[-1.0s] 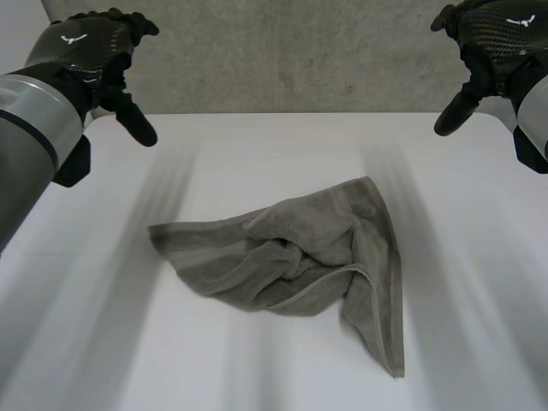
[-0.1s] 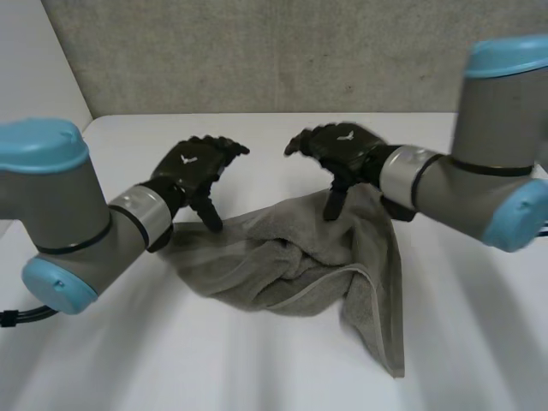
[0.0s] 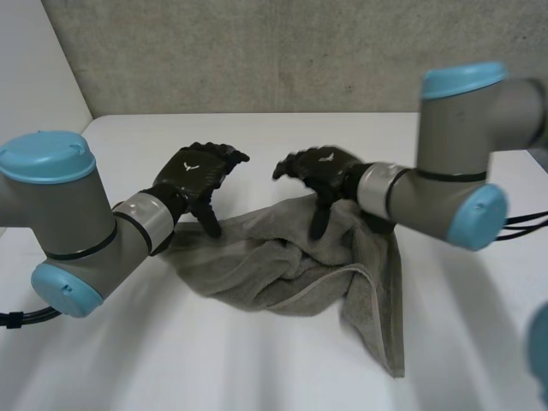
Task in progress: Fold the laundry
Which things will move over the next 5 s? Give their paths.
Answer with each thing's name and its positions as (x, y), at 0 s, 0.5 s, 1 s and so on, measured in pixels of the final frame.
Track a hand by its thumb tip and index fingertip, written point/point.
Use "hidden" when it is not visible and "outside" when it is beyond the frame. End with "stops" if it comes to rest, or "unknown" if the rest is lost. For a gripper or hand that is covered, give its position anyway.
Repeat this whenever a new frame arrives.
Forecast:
gray towel: (301, 259) (301, 265) (320, 274) (300, 206) (280, 137) (271, 140) (268, 191) (265, 242) (262, 242) stops
left robot hand: (216, 234)/(247, 158) (215, 238)/(249, 164) (264, 281)/(303, 202) (217, 195)/(241, 139) (170, 110)/(180, 75) (154, 113)/(163, 82) (159, 177)/(177, 137) (164, 241)/(191, 192) (155, 257)/(186, 213) (140, 269)/(169, 231) (127, 258)/(147, 228)
right robot hand: (315, 235)/(276, 176) (336, 218)/(308, 195) (355, 325)/(332, 312) (384, 218)/(361, 198) (414, 111)/(391, 84) (415, 122)/(388, 92) (396, 211)/(365, 181) (377, 300)/(342, 270) (377, 300)/(341, 270) (378, 300)/(343, 270) (382, 300)/(347, 265)

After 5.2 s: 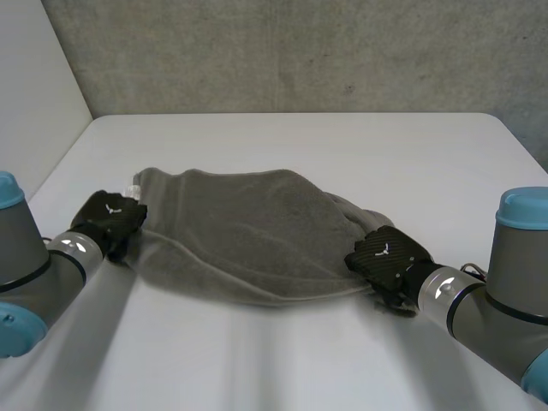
gray towel: (259, 239) (256, 237) (260, 239) (259, 238) (253, 233) (253, 235) (249, 222) (252, 204) (258, 188) (265, 172) (280, 195)
left robot hand: (122, 255)/(140, 228) (102, 228)/(116, 206) (91, 220)/(102, 201) (83, 216)/(93, 198) (70, 212)/(80, 198) (68, 213)/(77, 199) (71, 202)/(82, 189) (84, 190)/(95, 176) (100, 178)/(112, 163) (117, 167)/(128, 151) (100, 187)/(111, 172)
right robot hand: (384, 300)/(348, 264) (406, 312)/(375, 258) (407, 325)/(383, 276) (401, 321)/(379, 280) (403, 301)/(389, 277) (399, 302)/(382, 281) (413, 236)/(399, 216) (415, 210)/(402, 190) (409, 210)/(393, 190) (404, 211)/(385, 190) (441, 209)/(422, 193)

